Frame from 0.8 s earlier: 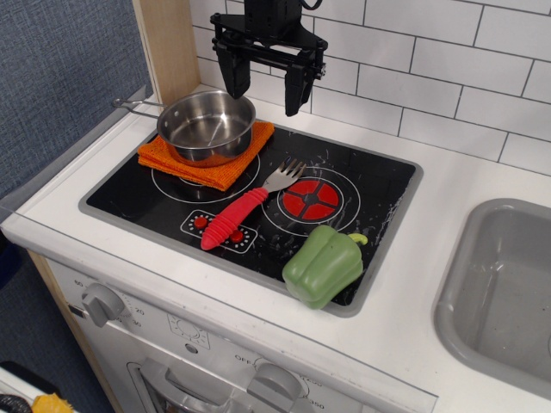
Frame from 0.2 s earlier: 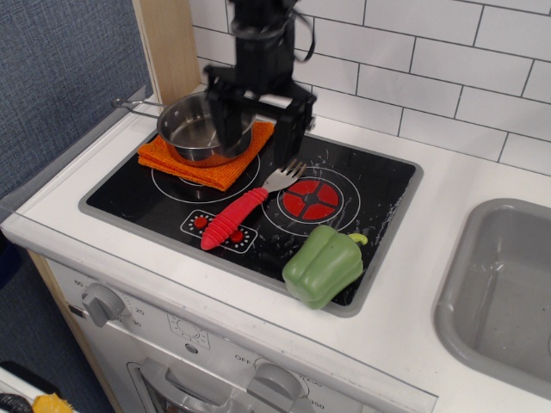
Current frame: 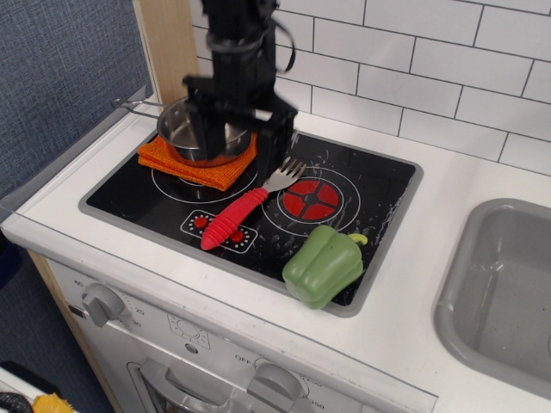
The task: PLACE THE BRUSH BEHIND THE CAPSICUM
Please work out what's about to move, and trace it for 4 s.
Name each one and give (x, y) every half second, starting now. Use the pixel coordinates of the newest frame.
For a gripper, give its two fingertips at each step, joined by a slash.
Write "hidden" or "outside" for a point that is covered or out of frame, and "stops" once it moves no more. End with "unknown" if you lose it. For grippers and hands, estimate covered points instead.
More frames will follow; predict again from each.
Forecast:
fork with red handle: (251, 204) (251, 204) (249, 203) (246, 171) (289, 128) (347, 161) (371, 182) (375, 185) (375, 185)
black robot gripper: (212, 158)/(265, 178) (208, 202)/(262, 225) (226, 208)/(264, 230) (225, 176)/(258, 189) (271, 132)/(302, 140) (329, 168)/(361, 175) (354, 193)/(387, 199) (350, 187)/(394, 196) (345, 153)/(404, 168)

